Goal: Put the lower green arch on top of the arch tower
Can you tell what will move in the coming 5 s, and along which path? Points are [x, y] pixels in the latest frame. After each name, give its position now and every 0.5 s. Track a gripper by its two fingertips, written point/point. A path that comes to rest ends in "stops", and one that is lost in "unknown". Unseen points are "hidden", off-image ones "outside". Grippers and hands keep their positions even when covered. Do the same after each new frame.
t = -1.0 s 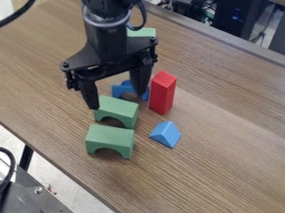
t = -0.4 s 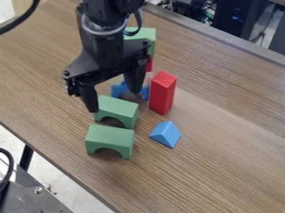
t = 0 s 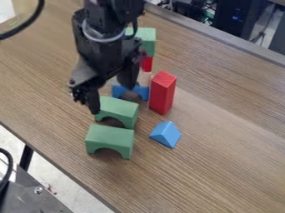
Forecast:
green arch block: [110, 141] [110, 141] [110, 141] [110, 141] [110, 141] [110, 141] [110, 143] [112, 140] [126, 109] [150, 42] [149, 23]
black robot gripper: [95, 113]/[130, 89] [101, 121]/[127, 96] [103, 124]/[127, 100] [102, 125]/[124, 100] [100, 133]/[121, 106] [98, 144]/[118, 114] [100, 153]/[118, 127] [105, 154]/[117, 133] [118, 125]/[129, 103] [137, 61]/[148, 40] [139, 39]/[147, 22]

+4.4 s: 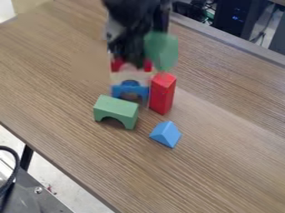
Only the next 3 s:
green arch block: [151, 46] [150, 27] [149, 8] [145, 3] [139, 8] [134, 12] [134, 13]
black robot gripper: [137, 66]/[148, 44] [139, 43]/[147, 26] [140, 21]/[147, 8] [138, 16]/[143, 4] [134, 23]/[137, 9] [130, 29]/[133, 14] [131, 30]/[133, 15]

